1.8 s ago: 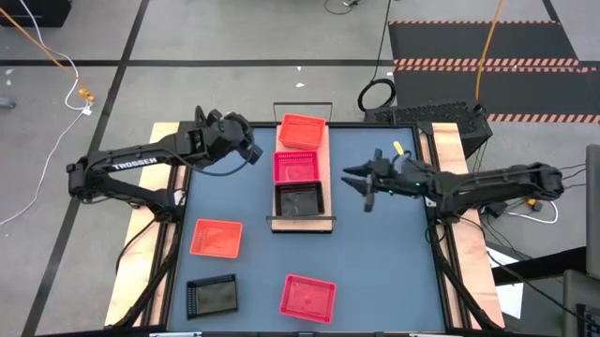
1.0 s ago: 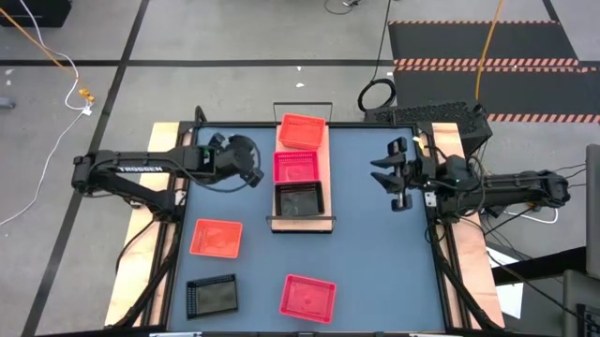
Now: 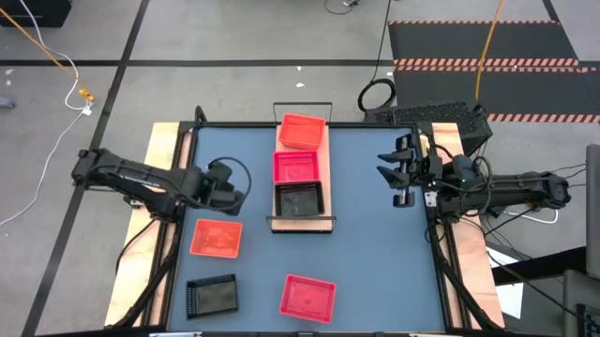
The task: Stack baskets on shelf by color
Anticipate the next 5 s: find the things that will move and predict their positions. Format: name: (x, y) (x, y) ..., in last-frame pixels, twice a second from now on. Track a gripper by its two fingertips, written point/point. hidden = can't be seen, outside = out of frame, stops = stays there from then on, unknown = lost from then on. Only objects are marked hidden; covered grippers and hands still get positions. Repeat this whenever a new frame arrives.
orange plastic basket: (217, 238) (217, 239) (217, 240) (217, 242) (217, 242) (217, 243) (223, 224) (235, 190) (247, 157) (273, 143) (303, 142)
robot's left gripper: (223, 180)/(229, 184) (205, 210)/(211, 212) (204, 217)/(210, 220) (205, 226)/(211, 230) (193, 235)/(200, 237) (192, 237)/(198, 239) (196, 238)/(197, 238) (205, 215)/(206, 216) (222, 163)/(223, 163) (243, 137)/(245, 137) (275, 140)/(276, 141)
robot's right gripper: (380, 165)/(381, 155) (378, 153)/(380, 145) (378, 154)/(379, 145) (378, 154)/(379, 145) (377, 154)/(379, 145) (377, 154)/(379, 145) (378, 154)/(379, 146) (374, 151)/(375, 143) (352, 148)/(356, 140) (326, 164)/(332, 147) (322, 152)/(329, 140)

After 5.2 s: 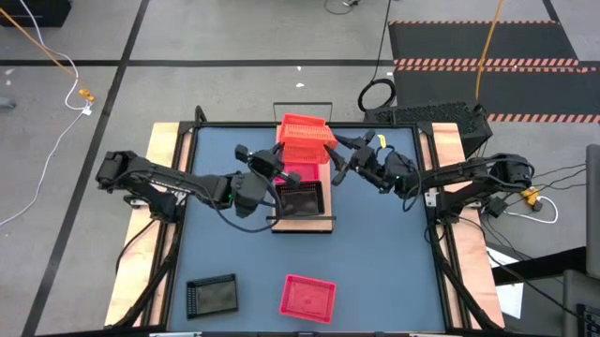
orange plastic basket: (307, 143) (310, 139) (308, 125) (306, 115) (312, 114) (304, 125) (303, 128) (300, 133) stops
robot's left gripper: (282, 142)/(283, 143) (284, 142)/(286, 143) (279, 129)/(286, 134) (267, 108)/(285, 120) (244, 92)/(265, 103) (232, 83)/(253, 92) (231, 82)/(252, 92) (231, 83)/(252, 93) (246, 96)/(262, 109) (257, 114)/(270, 126) (262, 127)/(269, 134)
robot's right gripper: (324, 145)/(331, 136) (333, 135)/(333, 135) (327, 121)/(327, 121) (326, 106)/(326, 106) (331, 110)/(331, 110) (324, 119)/(324, 119) (320, 121)/(324, 121) (322, 117)/(328, 115) (315, 141)/(319, 137) (316, 139)/(320, 136) (311, 154)/(314, 149)

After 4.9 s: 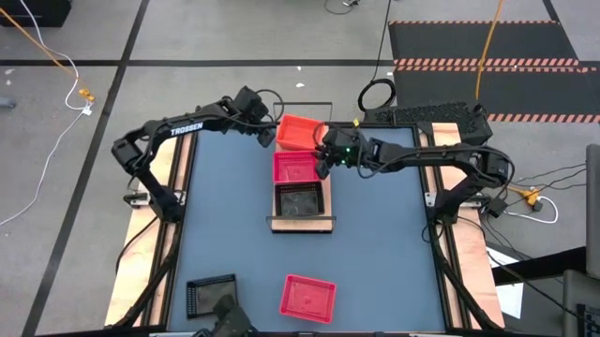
robot's left gripper: (262, 126)/(270, 134) (269, 133)/(273, 138) (273, 140)/(277, 145) (264, 136)/(269, 141) (269, 129)/(274, 134) (268, 132)/(273, 137) (272, 135)/(277, 141) (274, 140)/(278, 146) (257, 148)/(261, 154) (266, 158)/(270, 164) (273, 151)/(276, 157)
robot's right gripper: (311, 153)/(315, 148) (310, 154)/(313, 149) (309, 152)/(312, 147) (335, 134)/(339, 130) (330, 128)/(332, 127) (327, 127)/(327, 127) (326, 126)/(326, 126) (328, 124)/(328, 124) (328, 138)/(328, 138) (349, 137)/(349, 137) (356, 137)/(356, 137)

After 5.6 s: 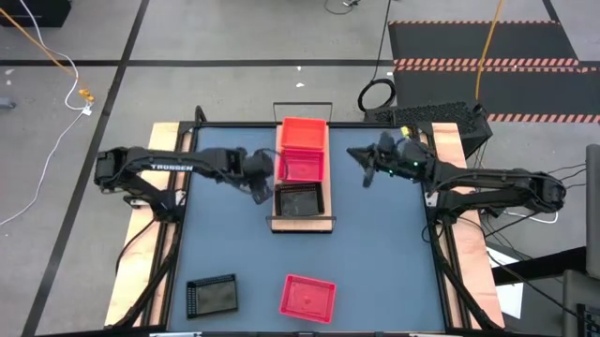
pink plastic basket: (307, 299) (307, 299) (307, 299) (307, 299) (307, 299) (307, 299) (308, 299) (311, 300) (316, 303) (324, 306) (316, 212)
robot's left gripper: (260, 173)/(263, 179) (249, 224)/(251, 233) (230, 265)/(230, 274) (265, 283)/(262, 293) (273, 263)/(271, 273) (275, 259)/(275, 268) (280, 266)/(280, 275) (277, 274)/(277, 284) (273, 276)/(273, 285) (270, 270)/(270, 279) (259, 230)/(261, 239)
robot's right gripper: (348, 149)/(348, 149) (364, 176)/(364, 174) (374, 182)/(373, 175) (352, 193)/(350, 186) (326, 203)/(327, 198) (326, 275)/(327, 272) (333, 299)/(335, 297) (339, 296)/(343, 292) (329, 295)/(339, 289) (335, 283)/(335, 282) (353, 167)/(353, 167)

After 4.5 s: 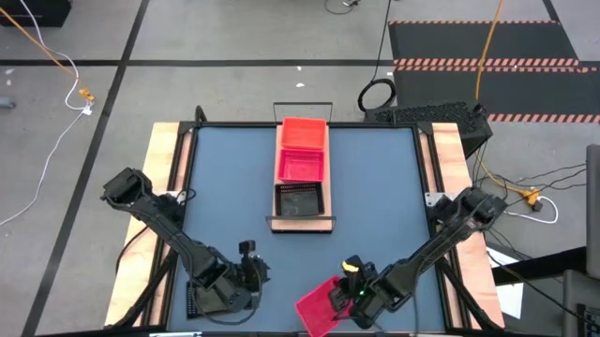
pink plastic basket: (324, 306) (316, 212) (308, 159) (307, 165) (303, 165) (302, 165) (303, 165) (303, 166) (303, 166) (301, 163) (303, 161)
robot's left gripper: (270, 270)/(270, 279) (259, 230)/(261, 239) (259, 197)/(263, 205) (258, 192)/(262, 200) (257, 200)/(261, 208) stops
robot's right gripper: (335, 283)/(335, 282) (353, 167)/(353, 167) (321, 143)/(321, 143) (324, 152)/(325, 152) (321, 149)/(324, 149) (321, 151)/(327, 150) (322, 148)/(329, 145) (312, 169)/(315, 162) (314, 170)/(315, 164) (312, 172)/(313, 171) (313, 173)/(313, 172)

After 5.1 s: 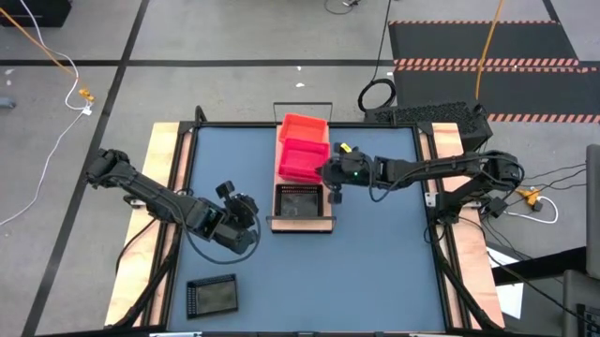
black plastic basket: (212, 296) (212, 296) (212, 296) (212, 296) (211, 303) (211, 311) stops
robot's left gripper: (254, 201)/(258, 209) (250, 187)/(255, 194) (240, 192)/(244, 199) (224, 231)/(229, 237) (193, 275)/(200, 279) (186, 275)/(194, 278) (222, 246)/(229, 250) (271, 216)/(273, 224) (260, 226)/(262, 234) (267, 236)/(268, 245) (250, 263)/(250, 273)
robot's right gripper: (315, 171)/(315, 169) (315, 177)/(316, 167) (342, 187)/(345, 178) (364, 191)/(364, 181) (368, 199)/(367, 187) (366, 190)/(367, 179) (340, 203)/(342, 191) (310, 276)/(311, 263) (265, 311)/(265, 298) (263, 301)/(263, 290) (253, 282)/(254, 274)

